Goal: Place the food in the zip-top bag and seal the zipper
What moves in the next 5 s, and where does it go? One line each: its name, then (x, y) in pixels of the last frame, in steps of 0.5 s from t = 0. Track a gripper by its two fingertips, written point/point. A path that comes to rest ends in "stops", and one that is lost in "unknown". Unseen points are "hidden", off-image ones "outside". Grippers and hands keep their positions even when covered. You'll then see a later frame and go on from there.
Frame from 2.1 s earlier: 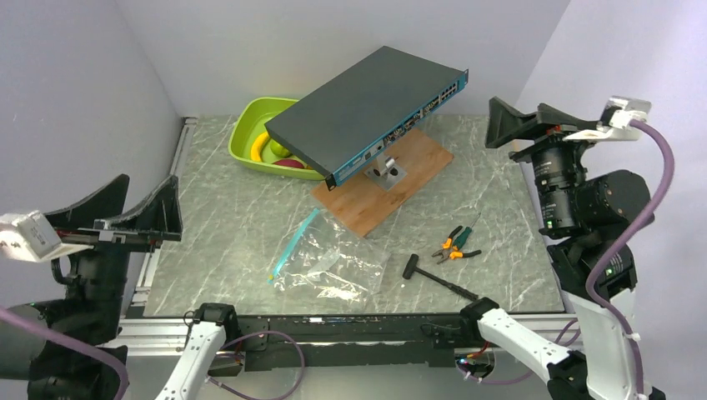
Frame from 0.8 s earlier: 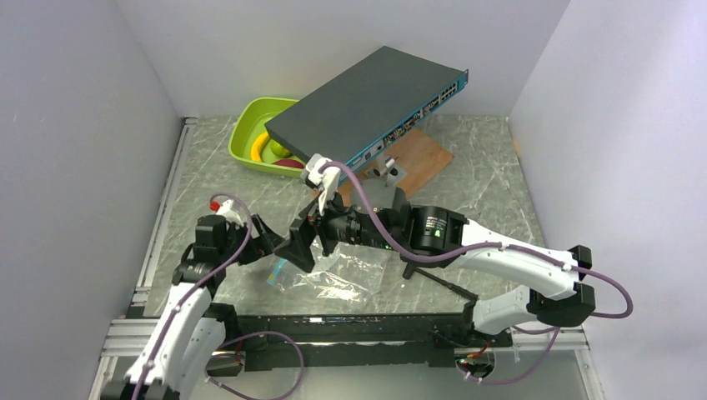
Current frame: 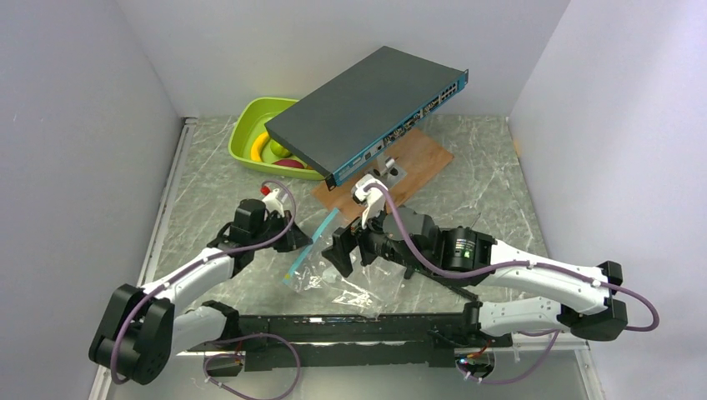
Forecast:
clear zip-top bag with blue zipper: (345, 267) (335, 258) (328, 250) (336, 250) (340, 250) (338, 252) (333, 256) (327, 264) (329, 267) (325, 269) (321, 271)
robot's left gripper: (311, 241)/(311, 241) (311, 226)/(311, 226) (332, 240)/(332, 240) (340, 246)/(340, 246) (340, 245)/(341, 245) (317, 239)/(332, 243) (318, 232)/(333, 233) (310, 212)/(326, 208) (299, 222)/(321, 218) (311, 220)/(315, 220) (311, 221)/(311, 221)
robot's right gripper: (324, 250)/(352, 225) (359, 238)/(391, 238) (344, 225)/(371, 231) (353, 225)/(371, 228) (345, 228)/(352, 229) (345, 229)/(345, 229) (340, 234)/(340, 234) (334, 243)/(334, 243) (333, 237)/(334, 237) (331, 243)/(331, 243) (329, 248)/(339, 241)

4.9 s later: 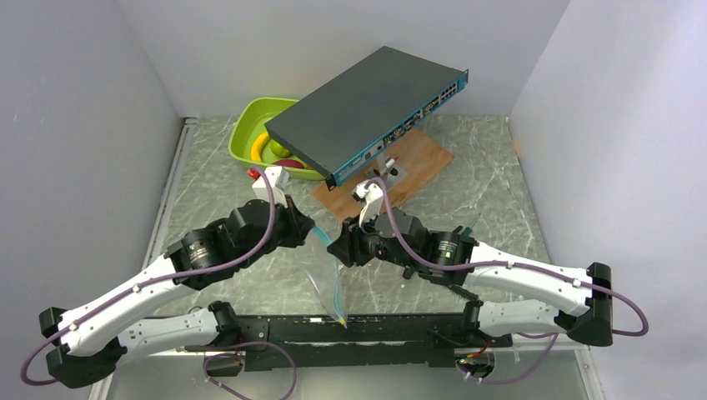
clear zip-top bag with blue zipper: (321, 271) (317, 269) (313, 267) (310, 266) (310, 266) (306, 261) (305, 260) (305, 266) stops
robot's left gripper: (312, 221)/(312, 221) (306, 219)/(306, 219) (300, 217)/(300, 217) (302, 218)/(302, 218) (302, 217)/(302, 217) (302, 217)/(302, 217) (301, 218)/(301, 218) (302, 224)/(302, 224) (300, 226)/(300, 226) stops
robot's right gripper: (329, 247)/(338, 241) (329, 265)/(343, 253) (336, 283)/(348, 272) (331, 287)/(341, 279) (326, 289)/(335, 283) (330, 286)/(336, 282) (334, 278)/(339, 275) (322, 273)/(327, 270) (318, 277)/(333, 266) (327, 291)/(333, 283) (333, 293)/(339, 285)

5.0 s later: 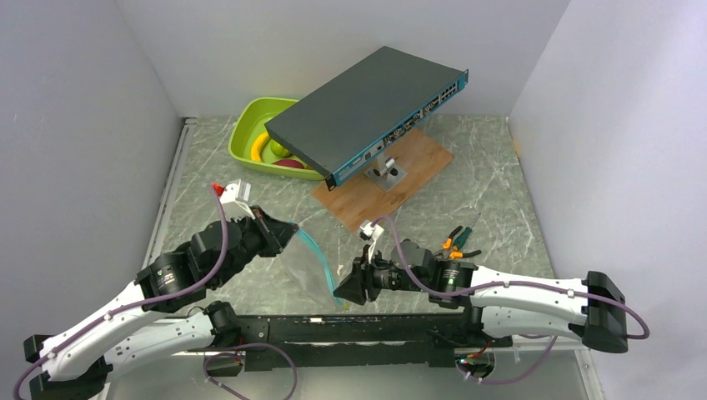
clear zip-top bag with blue zipper: (309, 269) (310, 269) (310, 269) (310, 269) (310, 269) (309, 268) (305, 265) (300, 270) (300, 252) (330, 253) (330, 253)
robot's left gripper: (296, 225)/(296, 225) (297, 225)/(297, 225) (297, 225)/(297, 225) (297, 225)/(297, 225) (297, 225)/(297, 225) (297, 225)/(297, 225) (299, 223)/(299, 223) (281, 228)/(309, 225) (259, 252)/(285, 252) (319, 269)/(347, 278) (337, 278)/(360, 291)
robot's right gripper: (334, 291)/(340, 283) (336, 284)/(341, 279) (335, 286)/(339, 282) (332, 289)/(334, 286) (334, 285)/(338, 281) (333, 286)/(336, 283) (326, 283)/(327, 282) (318, 274)/(318, 274) (303, 259)/(303, 258) (373, 248)/(375, 248) (387, 271)/(390, 272)

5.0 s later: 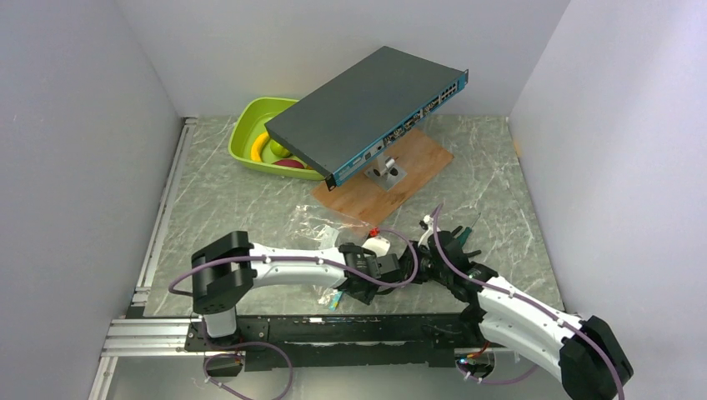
clear zip-top bag with blue zipper: (330, 253) (332, 252) (336, 249) (345, 246) (346, 245) (343, 244) (337, 236) (339, 234) (338, 238) (336, 243) (334, 244)
robot's left gripper: (337, 278)/(360, 291) (337, 280)/(344, 283) (338, 284)/(338, 284) (351, 280)/(351, 280) (353, 279)/(353, 279) (357, 278)/(357, 278) (350, 282)/(362, 284) (339, 261)/(355, 264) (327, 253)/(345, 257) (333, 246)/(346, 248) (338, 242)/(338, 242)
robot's right gripper: (387, 271)/(390, 272) (382, 271)/(384, 271) (370, 268)/(372, 269) (356, 272)/(359, 272) (353, 270)/(355, 270) (350, 261)/(353, 262) (347, 250)/(347, 250) (347, 248)/(347, 248) (348, 251)/(348, 251) (344, 256)/(345, 256) (350, 248)/(363, 243)

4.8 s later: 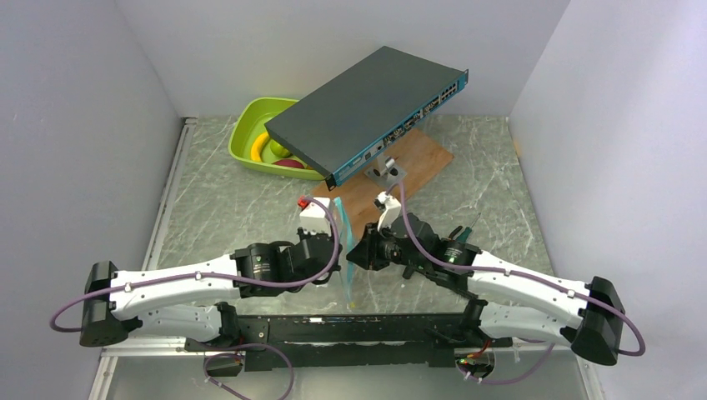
clear zip-top bag with blue zipper: (334, 245) (335, 242) (346, 242) (366, 240) (399, 237) (420, 236) (389, 241) (382, 238) stops
robot's left gripper: (340, 245)/(340, 245) (340, 239)/(340, 239) (343, 240)/(343, 240) (352, 237)/(352, 237) (390, 238)/(392, 239) (340, 237)/(361, 241) (258, 230)/(285, 221) (307, 246)/(323, 244) (336, 233)/(348, 234) (347, 230)/(355, 229) (327, 244)/(327, 244)
robot's right gripper: (348, 255)/(352, 254) (348, 244)/(360, 239) (350, 244)/(351, 243) (395, 228)/(396, 228) (437, 219)/(438, 219) (398, 233)/(398, 233) (369, 230)/(369, 230) (359, 229)/(359, 229) (356, 233)/(356, 233) (358, 231)/(359, 231) (369, 225)/(370, 225)

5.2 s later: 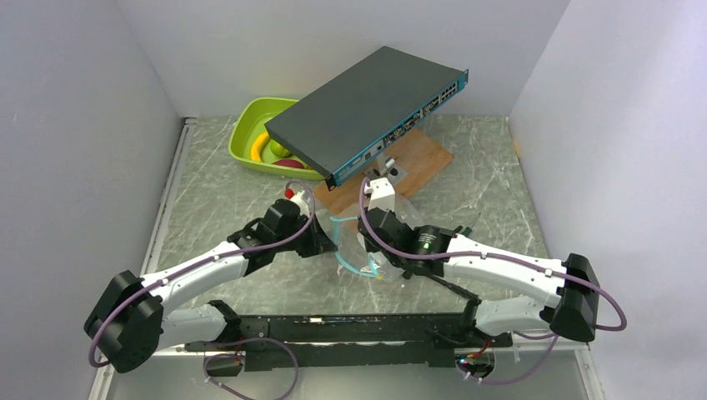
green pear: (281, 147) (281, 147) (281, 147) (281, 147) (281, 147) (281, 147) (280, 150) (271, 153) (248, 154) (245, 171) (306, 244)
yellow banana: (258, 146) (258, 146) (258, 146) (258, 146) (258, 146) (258, 146) (254, 145) (250, 147) (240, 159) stops
robot's left gripper: (335, 247)/(336, 247) (321, 251)/(338, 247) (242, 222)/(266, 207) (209, 172)/(225, 150) (245, 110)/(259, 96) (267, 136)/(285, 123) (269, 150)/(288, 138) (264, 159)/(277, 150) (242, 165)/(257, 154) (242, 178)/(258, 170) (311, 245)/(322, 246)

